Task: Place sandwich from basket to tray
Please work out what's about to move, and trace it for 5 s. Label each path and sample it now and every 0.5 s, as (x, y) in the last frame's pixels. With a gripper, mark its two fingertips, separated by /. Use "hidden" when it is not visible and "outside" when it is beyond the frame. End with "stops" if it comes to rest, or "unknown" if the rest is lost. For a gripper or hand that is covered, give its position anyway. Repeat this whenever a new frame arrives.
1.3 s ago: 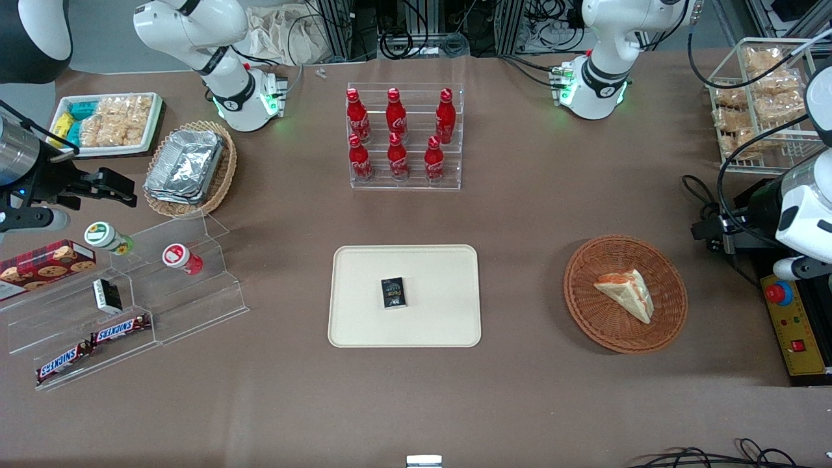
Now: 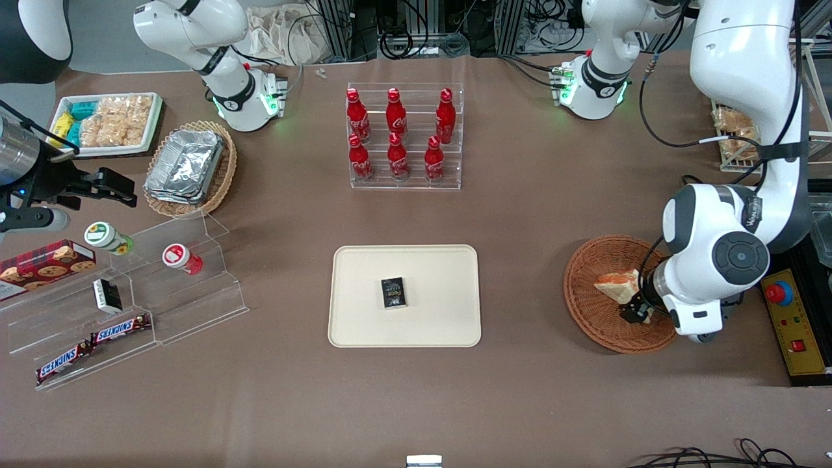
wrapped triangular sandwich: (627, 294) (627, 294) (632, 292) (637, 290) (641, 289) hidden hidden hidden (452, 308) stops
right gripper: (638, 309)/(651, 290) (629, 305)/(642, 286) (634, 303)/(647, 284) (638, 301)/(651, 282) (637, 299)/(650, 282) (579, 302)/(594, 291) (521, 305)/(538, 300) (466, 308)/(485, 308) (446, 309)/(465, 309) (442, 305)/(469, 305) (608, 269)/(634, 269)

